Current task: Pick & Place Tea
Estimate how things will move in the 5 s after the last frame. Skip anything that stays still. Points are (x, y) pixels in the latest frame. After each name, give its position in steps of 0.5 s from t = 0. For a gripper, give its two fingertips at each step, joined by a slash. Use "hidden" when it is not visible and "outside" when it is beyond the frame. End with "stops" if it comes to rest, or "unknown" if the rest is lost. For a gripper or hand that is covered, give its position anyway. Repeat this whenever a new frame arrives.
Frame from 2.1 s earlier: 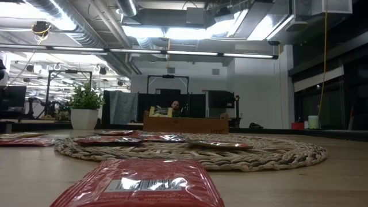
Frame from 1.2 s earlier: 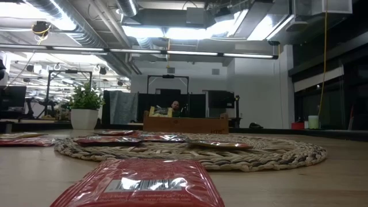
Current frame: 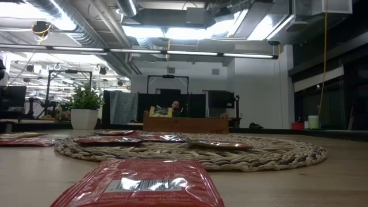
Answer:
orange tea packet: hidden hidden (185, 14) (185, 22) (185, 29) (184, 35) (183, 34) (183, 33) (187, 22) (195, 5) (197, 1)
robot's left gripper: outside outside outside outside (179, 28)/(181, 21) (180, 30)/(182, 25) (184, 30)/(186, 25) (185, 25)/(185, 25) (188, 11)/(188, 11) outside outside
robot's right gripper: outside outside (193, 23)/(193, 23) (194, 43)/(194, 43) (194, 43)/(194, 43) (194, 42)/(194, 42) (194, 42)/(194, 42) (194, 41)/(194, 42) (203, 15)/(203, 18) outside outside

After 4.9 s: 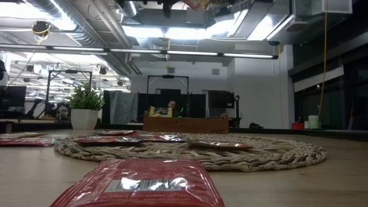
orange tea packet: (197, 1) (197, 1) (196, 4) (197, 5) (194, 22) (189, 60) (190, 97) (189, 97) (187, 102) (187, 108) (187, 117)
robot's right gripper: outside outside outside outside (196, 8)/(196, 8) (191, 60)/(191, 60) (189, 89)/(189, 89) (187, 88)/(187, 88) (186, 94)/(186, 94) (185, 101)/(185, 101) (185, 107)/(185, 107)

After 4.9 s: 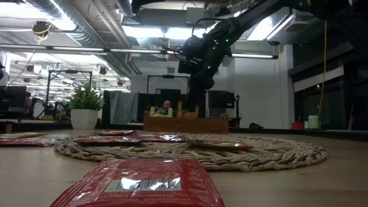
orange tea packet: (187, 116) (186, 122) stops
robot's left gripper: outside outside outside (161, 3)/outside outside outside outside outside outside stops
robot's right gripper: (186, 107)/(186, 107) (185, 107)/(186, 107) (188, 89)/(188, 89) (198, 59)/(197, 63) (210, 50)/(210, 55) (231, 9)/(232, 16) (333, 2)/(332, 13) outside outside outside outside

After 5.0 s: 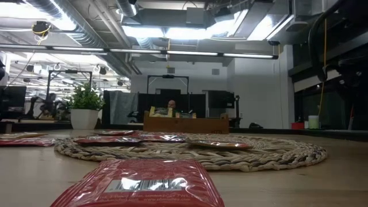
orange tea packet: hidden hidden (352, 108) (241, 22) (212, 9) (202, 12) (200, 11) (197, 9) stops
robot's left gripper: outside outside outside outside (176, 12)/(178, 3) (181, 4)/outside outside outside (187, 4)/(191, 3) (188, 2)/(192, 0) (191, 1)/(191, 1)
robot's right gripper: outside outside (353, 109)/(353, 109) (238, 25)/(238, 25) (206, 6)/(206, 6) (199, 11)/(199, 11) (196, 8)/(196, 8) (195, 7)/(195, 7) (193, 4)/(194, 5) stops

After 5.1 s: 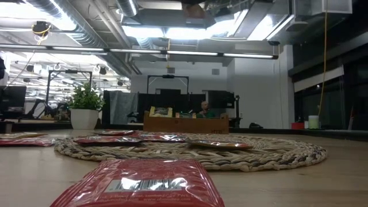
orange tea packet: (194, 10) (189, 21) (185, 33) (187, 53) (190, 74) (191, 90) (189, 102) (187, 110) (186, 114) (186, 117) (185, 120)
robot's left gripper: (190, 1)/(190, 1) (187, 5)/(187, 5) (181, 27)/(181, 27) (194, 61)/(194, 61) (194, 70)/(194, 70) (186, 86)/(186, 86) (186, 96)/(186, 96) (185, 100)/(185, 100) (184, 106)/(184, 106) (184, 106)/(185, 105) (187, 80)/(188, 76)
robot's right gripper: (192, 4)/(193, 4) outside outside outside stops

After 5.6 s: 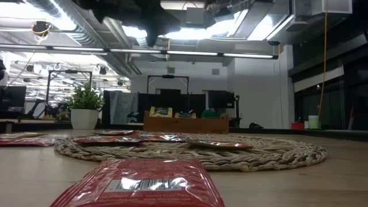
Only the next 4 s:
orange tea packet: (219, 144) (219, 144) (219, 144) (219, 144) (219, 144) (219, 145) (220, 145) (221, 142) (215, 135)
round woven placemat: (190, 151) (190, 151) (190, 151) (190, 151) (190, 151) (190, 151) (189, 151) (186, 152) (179, 151)
robot's left gripper: (180, 29)/(180, 24) (168, 20)/(166, 14) (162, 14)/(160, 7) (154, 13)/(153, 6) (154, 15)/(154, 9) (154, 20)/(154, 14) (154, 22)/(155, 17) (154, 25)/(155, 20) (154, 25)/(155, 21)
robot's right gripper: outside/(208, 5) (206, 12)/(210, 25) (219, 45)/(224, 55) (241, 88)/(250, 96) (241, 118)/(255, 122) (231, 128)/(246, 134) (236, 154)/(248, 156) (242, 157)/(245, 157) (235, 145)/(235, 145)

